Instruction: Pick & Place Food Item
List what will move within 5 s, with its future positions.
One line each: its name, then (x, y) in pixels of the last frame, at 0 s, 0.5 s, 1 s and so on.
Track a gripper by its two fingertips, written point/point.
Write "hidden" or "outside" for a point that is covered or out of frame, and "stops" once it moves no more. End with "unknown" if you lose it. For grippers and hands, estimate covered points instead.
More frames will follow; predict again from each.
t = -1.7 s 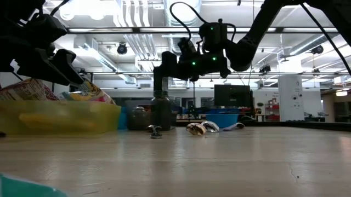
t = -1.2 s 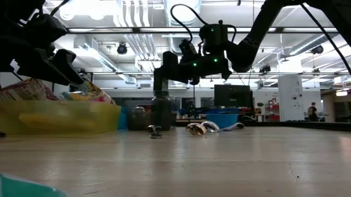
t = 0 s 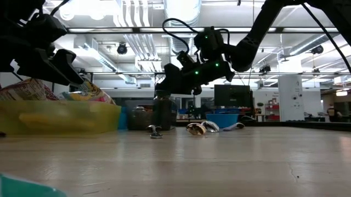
robot's right gripper: (155, 91)/(165, 94) (155, 91)/(167, 95) (154, 89)/(166, 93) (153, 79)/(165, 82) (154, 66)/(165, 70) (162, 63)/(176, 66) (185, 73)/(202, 79) (210, 87)/(232, 93) (218, 109)/(242, 114) (223, 122)/(247, 125) (226, 129)/(250, 131)

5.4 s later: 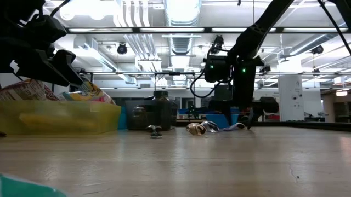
lavender razor: (234, 127) (238, 127) (240, 127) (241, 126) (240, 118) (239, 115) (234, 106) (211, 86) (184, 73) (166, 69) (143, 72)
robot's right gripper: (231, 130)/(247, 131) (236, 130)/(240, 130) (238, 129)/(239, 129) (237, 128)/(238, 128) (235, 115)/(235, 115) (233, 107)/(233, 107) (230, 102)/(230, 102) (207, 75)/(207, 75) (180, 58)/(180, 58) (163, 51)/(163, 51) (139, 51)/(139, 51)

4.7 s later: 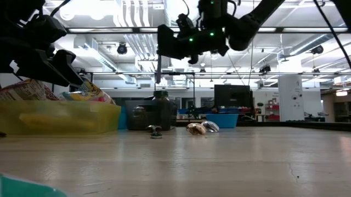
lavender razor: (159, 68) (133, 74) (120, 89) (121, 102) (122, 107) (122, 108) (123, 108) hidden hidden hidden hidden
robot's right gripper: (157, 52)/(157, 52) (129, 55)/(129, 55) (117, 70)/(117, 70) (112, 90)/(112, 90) (113, 96)/(113, 96) (114, 96)/(114, 96) (112, 96)/(116, 96) (111, 96)/(117, 96) (108, 80)/(115, 81) (108, 61)/(114, 63) (126, 61)/(133, 62)

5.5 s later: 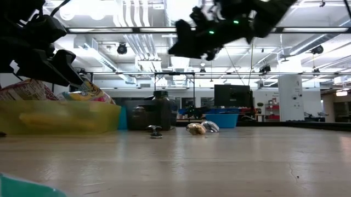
robot's left gripper: (82, 83)/(69, 84) (82, 83)/(69, 84) (82, 83)/(69, 84) (82, 83)/(69, 85) (82, 83)/(69, 84) (82, 83)/(69, 84) (82, 83)/(69, 84) (81, 83)/(66, 84) (100, 51)/(95, 43) (105, 48)/(104, 40) (131, 42)/(133, 36)
robot's right gripper: (167, 52)/(172, 55) (215, 47)/(217, 49) (242, 34)/(243, 39) (250, 44)/(250, 47) (262, 46)/(263, 47) (265, 49)/(265, 50) stops

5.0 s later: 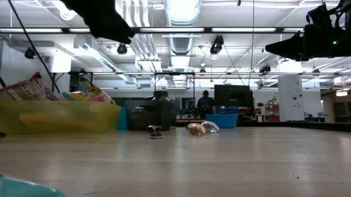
gray curved razor: (1, 135) (1, 135) (1, 135) (1, 135) (1, 135) (1, 134) (2, 134) (2, 134) (4, 127) (32, 95) (96, 41)
robot's left gripper: (131, 42)/(133, 36) (117, 52)/(127, 43) (34, 47)/(56, 38) outside outside outside outside outside outside (38, 100)/(39, 100) (104, 36)/(105, 36)

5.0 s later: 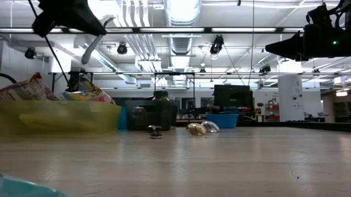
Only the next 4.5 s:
gray curved razor: (96, 41) (111, 58) (120, 75) (120, 95) hidden hidden hidden hidden hidden hidden
robot's left gripper: (104, 36)/(105, 36) (116, 51)/(116, 51) (128, 68)/(128, 68) (124, 91)/(125, 91) (121, 110)/(122, 110) (119, 112)/(125, 112) (119, 111)/(125, 112) (121, 86)/(126, 86) (122, 51)/(126, 49) (110, 21)/outside

